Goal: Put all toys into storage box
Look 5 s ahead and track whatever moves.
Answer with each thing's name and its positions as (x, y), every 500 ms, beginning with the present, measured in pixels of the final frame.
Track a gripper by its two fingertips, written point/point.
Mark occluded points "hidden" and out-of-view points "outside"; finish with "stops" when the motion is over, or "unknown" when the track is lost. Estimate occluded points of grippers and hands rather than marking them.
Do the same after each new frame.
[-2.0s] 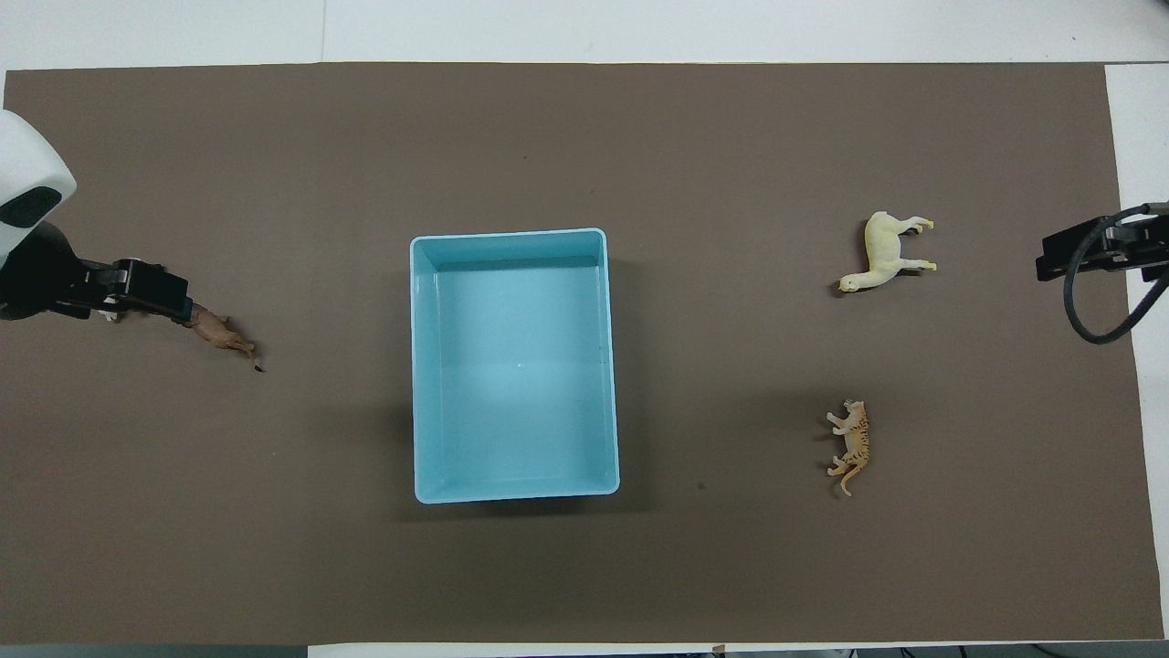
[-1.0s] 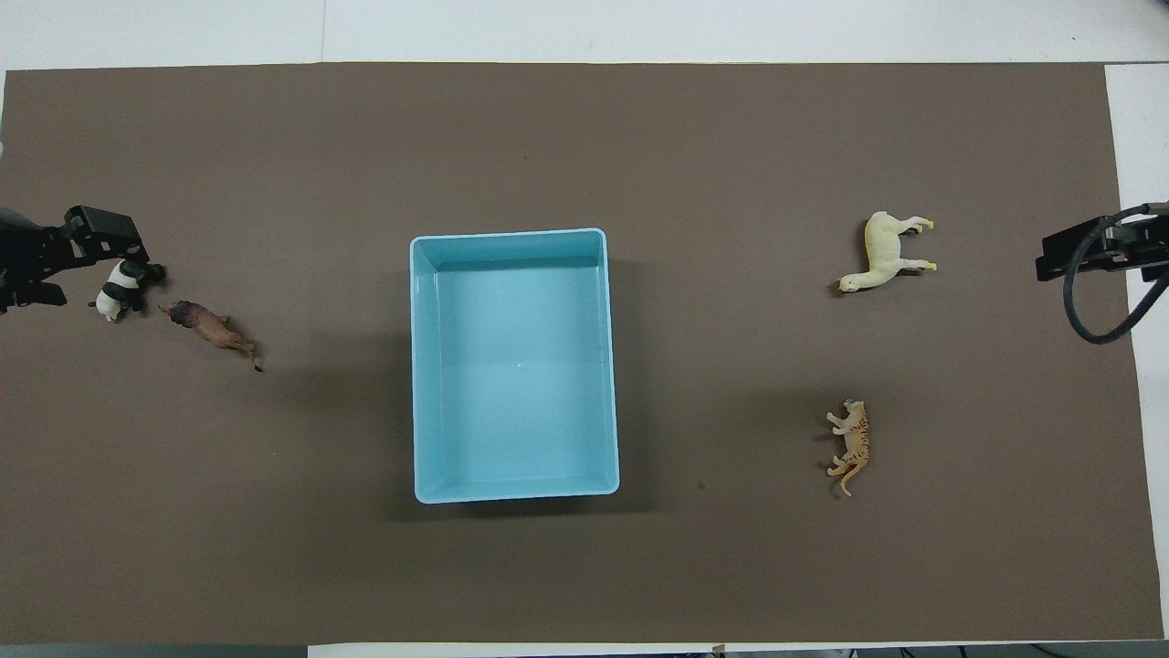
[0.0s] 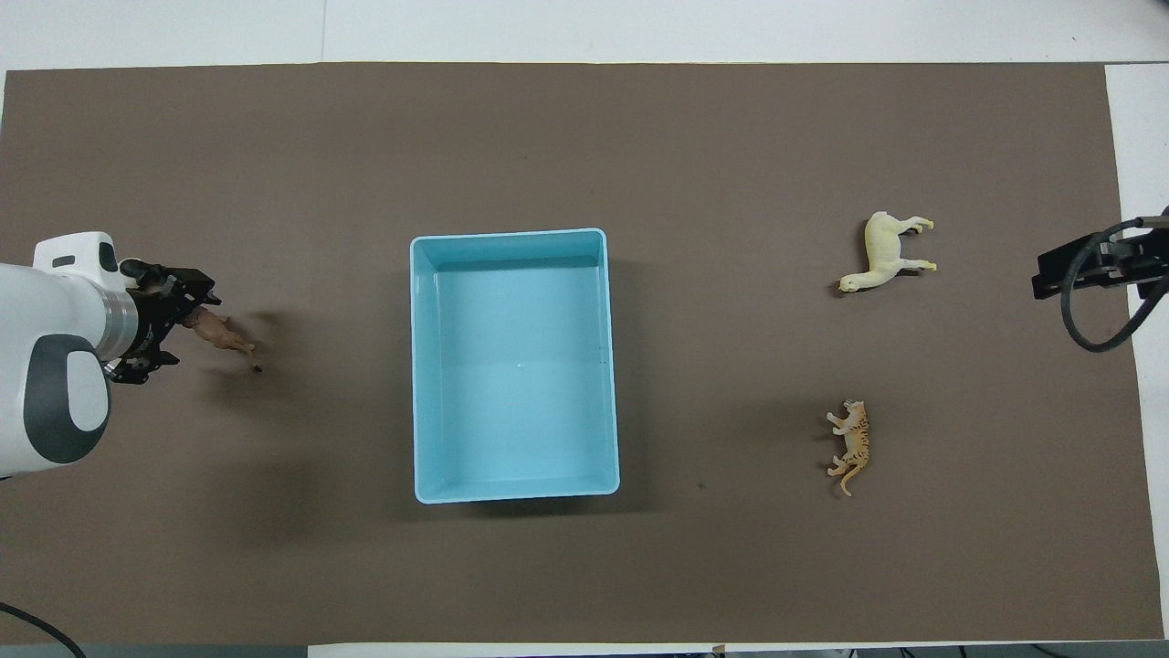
brown toy lion: (212, 329) (212, 329) (212, 334) (205, 302) (402, 310) (525, 414) (535, 424) stops
robot's left gripper: (211, 294)/(172, 349) (215, 293)/(179, 346) (214, 304)/(193, 335) (209, 276)/(191, 298) (422, 282)/(401, 304) (496, 312)/(453, 352) (323, 268)/(248, 294) (163, 264)/(91, 254) (116, 251)/(53, 239) (154, 268)/(83, 253) (168, 278)/(102, 264)
robot's right gripper: (1140, 286)/(1042, 286) (1049, 238)/(968, 241) (978, 208)/(910, 219) (918, 201)/(857, 213) (924, 211)/(864, 222) (931, 209)/(870, 220) (932, 219)/(871, 230) (923, 230)/(863, 242) stops

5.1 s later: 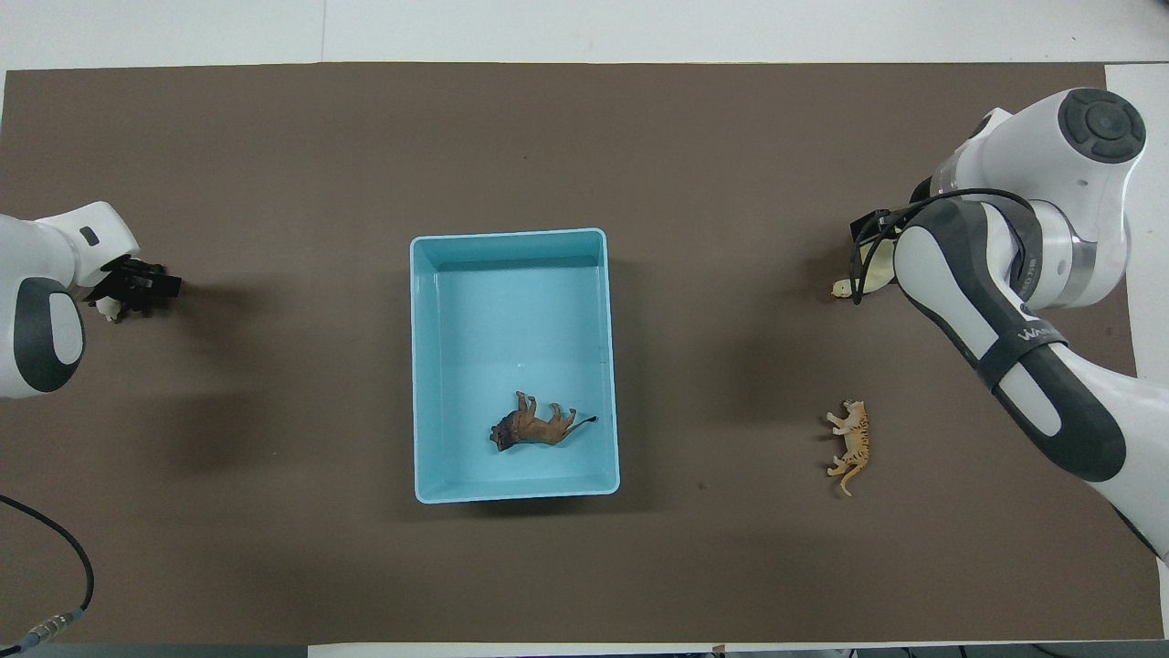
black and white toy panda: (124, 289) (130, 294) (208, 299) (334, 327) (444, 372) (468, 382) hidden (468, 382) stops
cream toy llama: (879, 260) (877, 260) (878, 257) (833, 252) (747, 248) (556, 312) (489, 373) (544, 347) stops
robot's left gripper: (169, 279)/(103, 266) (151, 271)/(110, 266) (201, 259)/(161, 265) (423, 296)/(382, 316) (454, 311)/(385, 348) (218, 268)/(138, 316) (172, 298)/(79, 320) (166, 299)/(69, 312) (179, 306)/(84, 314) (186, 309)/(92, 315) (188, 310)/(94, 317)
robot's right gripper: (920, 233)/(858, 243) (908, 246)/(847, 252) (890, 256)/(848, 260) (907, 238)/(877, 240) (772, 239)/(741, 230) (565, 305)/(533, 291) (532, 361)/(471, 338) (695, 285)/(620, 268) (789, 312)/(715, 312) (848, 341)/(778, 342) (878, 401)/(810, 399)

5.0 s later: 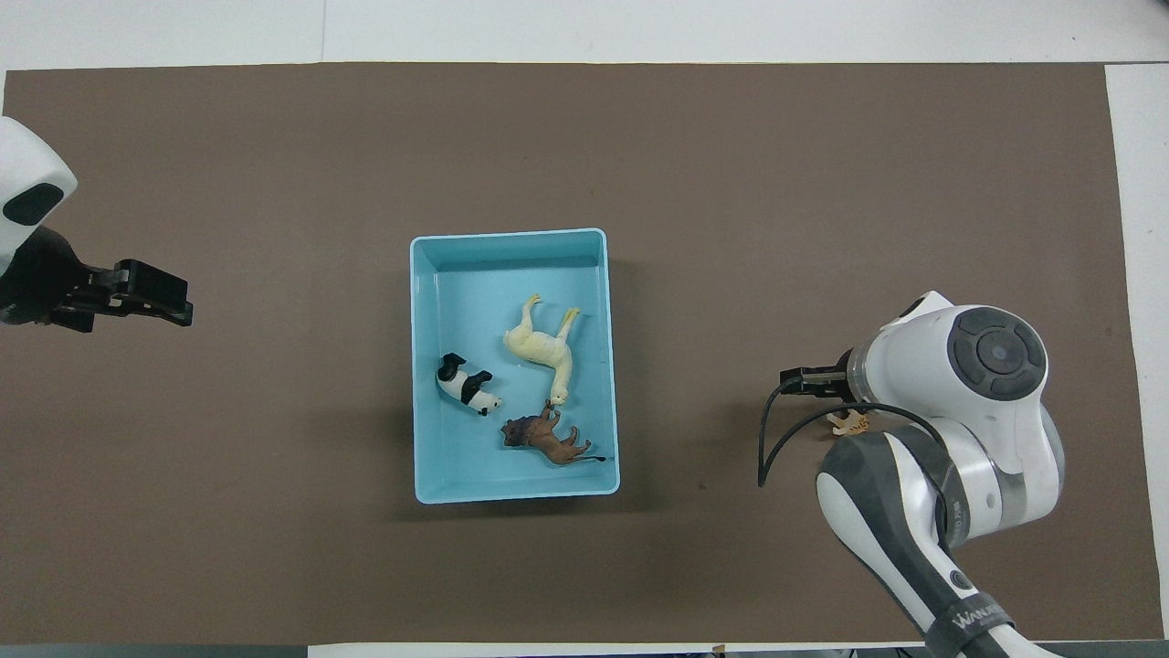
orange toy tiger: (851, 444) (851, 444) (851, 444) (853, 441) (856, 434) (816, 399) (670, 344) (523, 361) (500, 380) stops
robot's right gripper: (879, 403)/(812, 400) (897, 418)/(831, 413) (898, 426)/(832, 420) (894, 431)/(829, 425) (874, 430)/(842, 427) (866, 396)/(844, 393) (680, 327)/(657, 318) (565, 343)/(520, 324) (780, 284)/(700, 261) (1062, 267)/(973, 264) (1124, 270)/(1031, 267)

